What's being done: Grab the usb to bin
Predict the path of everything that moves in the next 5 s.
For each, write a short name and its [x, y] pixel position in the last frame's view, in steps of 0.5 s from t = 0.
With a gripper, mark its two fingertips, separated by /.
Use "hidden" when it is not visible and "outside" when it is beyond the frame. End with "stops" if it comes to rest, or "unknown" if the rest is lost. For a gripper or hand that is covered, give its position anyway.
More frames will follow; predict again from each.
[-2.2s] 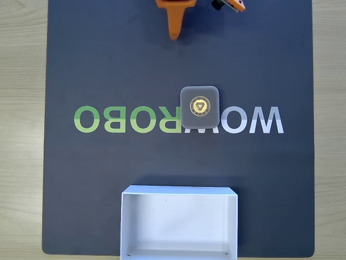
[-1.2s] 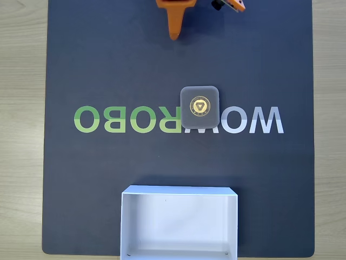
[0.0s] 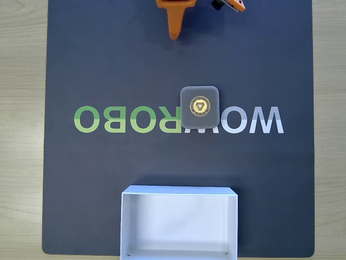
gripper: [174, 36]/[173, 34] [174, 36]/[173, 34] [174, 36]/[173, 34] [174, 36]/[173, 34] [174, 36]/[173, 34] [174, 36]/[173, 34] [174, 36]/[173, 34] [174, 36]/[173, 34] [174, 43]/[174, 41] [205, 62]/[204, 60] [206, 68]/[197, 32]

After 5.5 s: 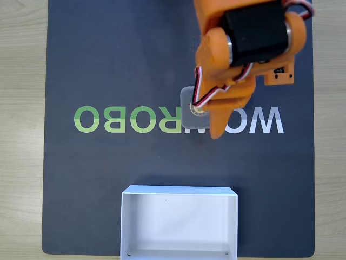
gray USB case with gold emblem: [200, 107] [200, 107] [200, 108] [200, 109] [200, 109] [207, 119] [186, 156] [166, 194] [163, 213] [172, 221] [181, 229]
gripper: [209, 66]/[195, 15] [209, 73]/[196, 27] [204, 73]/[191, 28] [197, 88]/[185, 48] [198, 89]/[188, 59] [205, 97]/[193, 62] [167, 51]/[155, 23] [164, 158]/[155, 123] [178, 210]/[174, 173] [189, 213]/[184, 178] [188, 213]/[182, 172]

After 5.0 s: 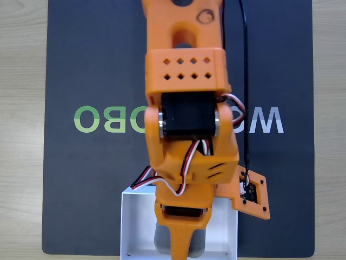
gripper: [188, 213]/[182, 172] [188, 213]/[180, 157] [181, 168]/[175, 101] [179, 113]/[180, 106] [176, 46]/[176, 45] [175, 41]/[175, 41] [175, 35]/[175, 35] stops

